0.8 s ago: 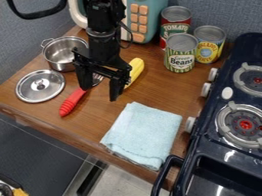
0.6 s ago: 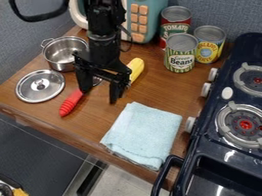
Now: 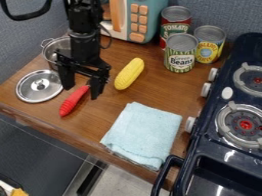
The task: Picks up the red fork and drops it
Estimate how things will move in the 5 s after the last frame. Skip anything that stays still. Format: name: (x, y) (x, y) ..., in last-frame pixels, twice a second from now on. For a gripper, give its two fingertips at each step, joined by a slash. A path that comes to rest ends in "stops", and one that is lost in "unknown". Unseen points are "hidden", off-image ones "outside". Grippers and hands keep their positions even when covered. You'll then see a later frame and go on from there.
red-handled fork: (81, 93) (82, 93) (82, 94) (83, 95) (84, 96) (83, 87) (84, 73) (97, 72) (107, 82) (125, 87) (124, 85)
yellow toy corn cob: (129, 74) (129, 74) (129, 74) (129, 74) (129, 74) (129, 74) (129, 74) (130, 74) (134, 76) (160, 93) (170, 103)
black robot gripper: (69, 89)/(94, 99) (66, 87)/(89, 98) (67, 93)/(87, 102) (67, 99)/(84, 107) (70, 102)/(83, 108) (70, 95)/(81, 99) (69, 81)/(81, 86) (83, 79)/(95, 85) (93, 88)/(105, 94) (108, 93)/(120, 100) (107, 92)/(118, 99)

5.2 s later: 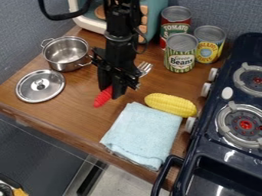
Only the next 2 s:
red-handled fork: (122, 84) (100, 87) (93, 86) (93, 95) (93, 97)
black robot gripper: (104, 91)/(115, 98) (84, 94)/(96, 99) (77, 93)/(88, 99) (75, 88)/(95, 98) (77, 77)/(101, 89)

